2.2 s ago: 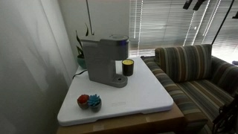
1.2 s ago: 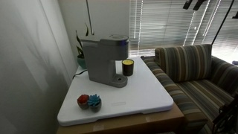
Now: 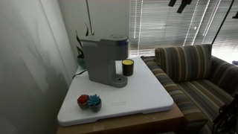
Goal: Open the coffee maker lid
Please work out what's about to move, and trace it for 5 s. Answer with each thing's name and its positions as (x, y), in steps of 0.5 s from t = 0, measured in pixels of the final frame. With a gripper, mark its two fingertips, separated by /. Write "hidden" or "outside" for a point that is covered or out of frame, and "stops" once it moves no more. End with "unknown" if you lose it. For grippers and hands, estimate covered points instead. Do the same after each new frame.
gripper: (179, 14)/(171, 8) (176, 19)/(167, 12) (173, 39)/(160, 31) (170, 41)/(157, 33) (155, 43)/(143, 34) (147, 49)/(135, 41) (140, 49)/(134, 45) (133, 45)/(132, 45) (132, 44)/(131, 44) stops

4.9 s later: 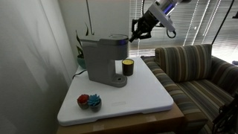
gray coffee maker lid: (114, 39) (114, 39) (114, 38) (114, 38) (114, 38) (114, 37) (113, 36) (112, 34) (111, 32) (110, 31) (109, 30)
gripper: (131, 43)/(131, 42) (130, 38)/(130, 38) (129, 31)/(129, 31) (133, 34)/(133, 33) (132, 37)/(132, 37) (128, 36)/(128, 36) (127, 34)/(126, 33) (124, 29)/(124, 29) (121, 25)/(121, 25) (117, 21)/(117, 20) (114, 17)/(113, 16)

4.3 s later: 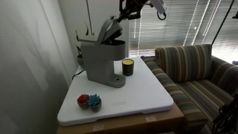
gripper: (119, 22)/(119, 22) (115, 17)/(114, 17) (112, 16)/(112, 16) (110, 15)/(110, 15) (108, 14)/(107, 14) (107, 14)/(107, 14) (108, 14)/(107, 14) (113, 17)/(112, 17) (121, 16)/(121, 16) (131, 7)/(131, 7) (141, 6)/(135, 4)

